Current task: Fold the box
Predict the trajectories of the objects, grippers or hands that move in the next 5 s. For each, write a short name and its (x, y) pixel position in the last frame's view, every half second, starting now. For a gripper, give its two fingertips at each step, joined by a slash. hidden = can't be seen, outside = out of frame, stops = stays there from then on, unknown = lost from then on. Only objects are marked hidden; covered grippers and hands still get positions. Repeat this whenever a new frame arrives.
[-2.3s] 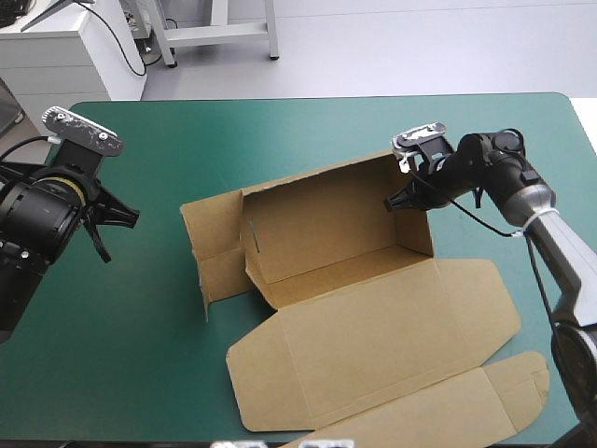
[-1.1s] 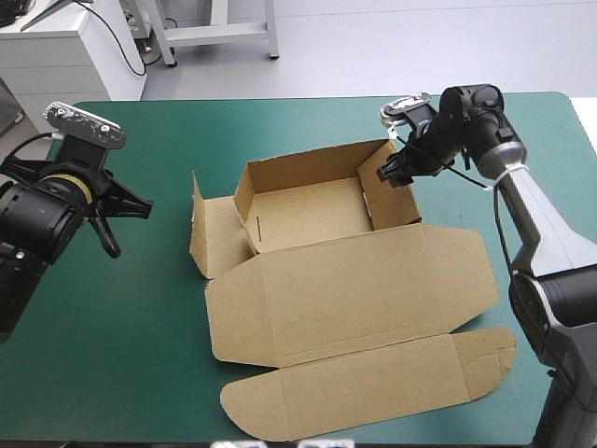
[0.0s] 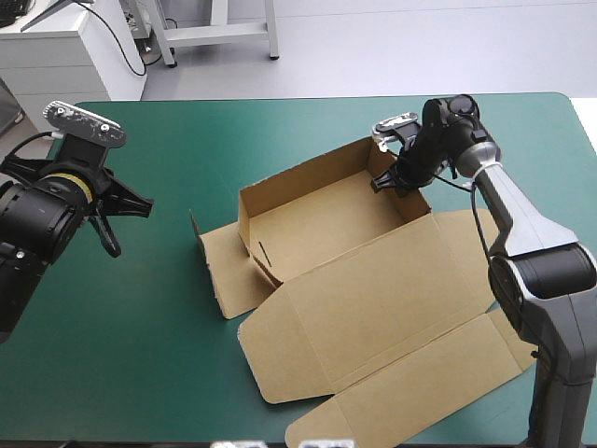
brown cardboard box: (365, 294) (382, 248) (420, 207) (420, 195) (406, 202) (393, 209) (387, 215) (377, 200) (375, 189) (373, 183) (360, 185)
left gripper: (152, 203)/(147, 216) (150, 198)/(146, 209) (129, 189)/(127, 198) (136, 184)/(136, 192) (182, 168)/(182, 175) (229, 153)/(229, 158) (252, 148)/(252, 154) (258, 138)/(258, 145) (259, 132)/(259, 139) (260, 128)/(259, 137) (265, 127)/(253, 140)
right gripper: (372, 186)/(399, 194) (406, 142)/(429, 145) (464, 113)/(488, 119) (484, 103)/(508, 110) (474, 107)/(499, 116) (463, 112)/(489, 121) (427, 118)/(451, 124) (409, 112)/(435, 117) (406, 107)/(432, 112) (404, 103)/(430, 109) (392, 103)/(418, 111)

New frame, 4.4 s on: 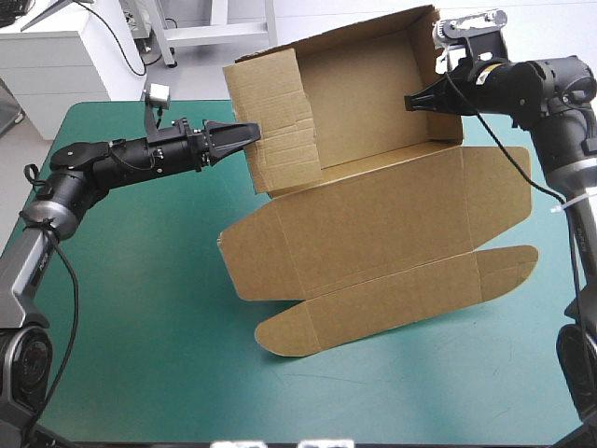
brown cardboard box: (375, 183) (362, 184) (349, 184) (339, 177) (337, 206) (336, 236) (335, 266) stops
left gripper: (259, 128)/(259, 136) (264, 127)/(254, 140) (268, 125)/(249, 141) (267, 118)/(244, 131) (270, 134)/(248, 145) (276, 157)/(251, 169) (282, 181)/(255, 194) (270, 167)/(251, 178) (252, 144)/(245, 151) (210, 225)/(205, 234) (186, 333)/(180, 342)
right gripper: (406, 103)/(432, 109) (394, 103)/(420, 111) (384, 103)/(410, 112) (382, 99)/(409, 109) (375, 121)/(402, 129) (370, 144)/(399, 154) (366, 166)/(396, 180) (365, 166)/(388, 181) (365, 160)/(379, 177) (363, 159)/(377, 175) (360, 161)/(379, 174)

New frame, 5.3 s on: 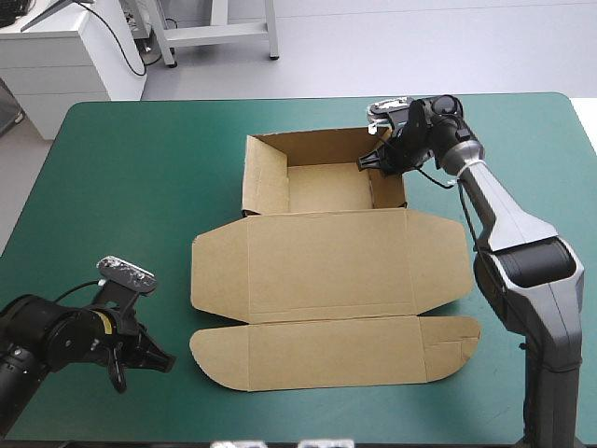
brown cardboard box: (331, 267) (388, 258) (444, 248) (500, 239) (512, 246) (517, 248) stops
left gripper: (174, 360)/(168, 371) (172, 360)/(165, 371) (169, 359)/(162, 371) (167, 358)/(160, 371) (167, 358)/(160, 371) (169, 358)/(161, 370) (171, 357)/(165, 369) (177, 345)/(171, 357) (180, 358)/(173, 370) (188, 381)/(181, 392) (188, 385)/(182, 397)
right gripper: (358, 163)/(385, 174) (424, 155)/(453, 168) (490, 147)/(522, 163) (556, 139)/(590, 158) (572, 144)/(591, 167) (546, 138)/(559, 157) (493, 124)/(506, 135) (455, 159)/(476, 167) (452, 272)/(457, 281) (450, 353)/(455, 366) (452, 390)/(460, 404)

